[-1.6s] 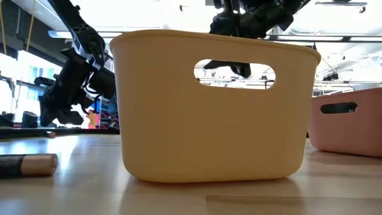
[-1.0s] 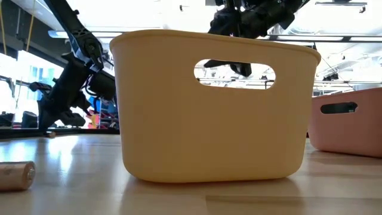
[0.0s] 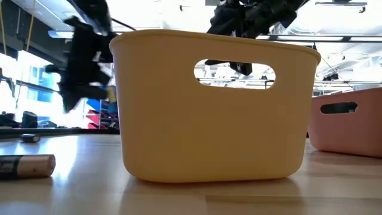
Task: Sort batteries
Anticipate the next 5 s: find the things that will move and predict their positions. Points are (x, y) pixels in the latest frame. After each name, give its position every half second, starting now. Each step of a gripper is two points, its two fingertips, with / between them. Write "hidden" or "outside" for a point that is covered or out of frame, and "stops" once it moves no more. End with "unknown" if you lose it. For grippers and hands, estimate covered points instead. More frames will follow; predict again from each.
black and copper AA battery: (6, 167) (24, 161) (40, 156) (53, 152) (65, 148) (76, 146) (84, 143) (91, 141) (95, 140) (98, 139) (98, 137)
black and copper AA battery: (30, 138) hidden hidden hidden (10, 140) (18, 144) (4, 149) (0, 153) (43, 152) (98, 151) (130, 150)
robot's left gripper: (67, 114)/(67, 114) (39, 125)/(39, 125) outside outside outside (21, 126)/(21, 126) outside outside (78, 142)/(78, 142) outside outside
robot's right gripper: (201, 45)/(206, 64) (200, 48)/(205, 65) (200, 48)/(205, 65) (200, 49)/(204, 65) (200, 48)/(205, 65) (200, 48)/(205, 65) (203, 49)/(207, 66) (208, 55)/(212, 71) (207, 55)/(211, 71) (199, 49)/(204, 65) (194, 46)/(199, 62)

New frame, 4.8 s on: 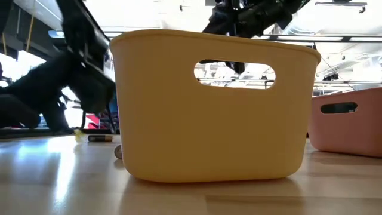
black and copper AA battery: (100, 138) (96, 137) (91, 135) (88, 134) stops
black and silver AAA battery: hidden hidden hidden (80, 141) (95, 145) (110, 149) stops
robot's left gripper: outside outside outside (54, 138)/(54, 138) (83, 99)/(83, 99) (41, 103)/(41, 103) (77, 99)/(77, 99) (103, 103)/(103, 103) (134, 57)/(134, 57) (136, 33)/(136, 33) (141, 33)/(141, 33)
robot's right gripper: (194, 46)/(199, 62) (195, 47)/(199, 63) (195, 46)/(200, 62) (195, 48)/(200, 64) (196, 47)/(200, 63) (192, 11)/(193, 34) (245, 108)/(260, 113) (237, 140)/(253, 143) (244, 126)/(245, 127) (193, 41)/(196, 48) (200, 73)/(204, 88)

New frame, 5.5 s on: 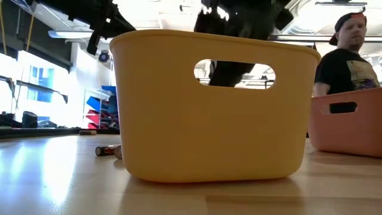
black and copper AA battery: (130, 150) (130, 150) (130, 150) (130, 150) (130, 150) (130, 150) (130, 150) (131, 150) (127, 149) (159, 82) (202, 67)
yellow plastic basket: (214, 106) (218, 111) (221, 117) (224, 121) (224, 121) (224, 121) (226, 118) (230, 112) (211, 122) stops
robot's left gripper: (139, 35)/(139, 35) (139, 34)/(139, 34) (130, 54)/(130, 52) (111, 65)/(111, 65) (105, 64)/(105, 64) (105, 63)/(105, 63) (105, 63)/(105, 63) (107, 64)/(107, 64) (107, 64)/(107, 63) (110, 60)/(110, 60) (115, 57)/(115, 57)
robot's right gripper: (204, 102)/(204, 102) (205, 104)/(205, 104) (182, 49)/(182, 49) (111, 26)/(116, 34) (83, 84)/(99, 93) (132, 106)/(149, 112) (130, 126)/(147, 131) (125, 146)/(143, 150) (119, 154)/(137, 159) (145, 91)/(147, 92) (202, 69)/(207, 69)

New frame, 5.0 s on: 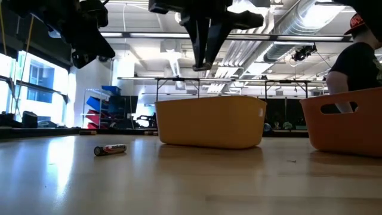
black and silver AAA battery: (110, 150) (110, 150) (110, 150) (112, 150) (120, 150) (143, 130) (169, 83) (202, 59) hidden hidden hidden
robot's left gripper: (115, 57)/(115, 57) (108, 59)/(108, 59) (72, 99)/(72, 99) (68, 95)/(68, 95) (69, 94)/(69, 94) (71, 92)/(71, 92) (91, 61)/(91, 61) (116, 43)/(116, 43) (120, 52)/(120, 52) (157, 65)/(157, 65) (159, 68)/(159, 68)
robot's right gripper: (202, 69)/(207, 69) (174, 63)/(195, 69) (63, 130)/(96, 148) (104, 138)/(133, 149) (132, 166)/(152, 170) (149, 166)/(154, 167) (173, 68)/(173, 68) (206, 83)/(206, 83) (201, 113)/(201, 113) (211, 105)/(213, 107) (198, 83)/(204, 91)

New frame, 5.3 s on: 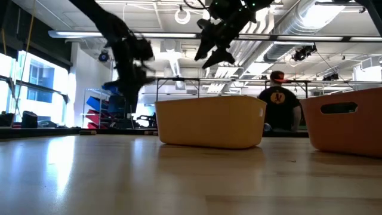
black and copper AA battery: (88, 133) (88, 133) (88, 133) (88, 133) (97, 133) (114, 133) hidden hidden hidden hidden hidden
robot's left gripper: (135, 106)/(135, 106) (107, 115)/(107, 115) (87, 121)/(90, 122) (80, 128)/(80, 128) (83, 134)/(83, 134) (113, 132)/(113, 132) (124, 104)/(124, 104) (105, 97)/(105, 97) (110, 96)/(110, 96) (113, 95)/(113, 95) (113, 95)/(113, 95)
robot's right gripper: (195, 59)/(202, 67) (200, 49)/(207, 57) (203, 51)/(208, 58) (203, 50)/(208, 57) (201, 48)/(206, 55) (202, 48)/(206, 56) (194, 60)/(201, 68) (170, 96)/(178, 102) (169, 113)/(174, 115) (190, 125)/(203, 127) (204, 128)/(218, 128)

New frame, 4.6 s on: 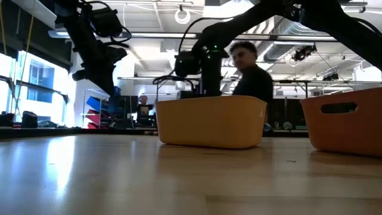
robot's left gripper: (113, 95)/(113, 95) (114, 95)/(114, 95) (118, 93)/(118, 93) (121, 91)/(121, 91) (126, 88)/(126, 88) stops
robot's right gripper: (200, 127)/(214, 128) (207, 129)/(221, 129) (239, 119)/(255, 121) (238, 138)/(255, 139) (220, 117)/(233, 120) (213, 129)/(224, 131) (220, 135)/(227, 136) (217, 121)/(222, 124) (231, 121)/(235, 123) (233, 141)/(235, 140) (234, 133)/(234, 133)

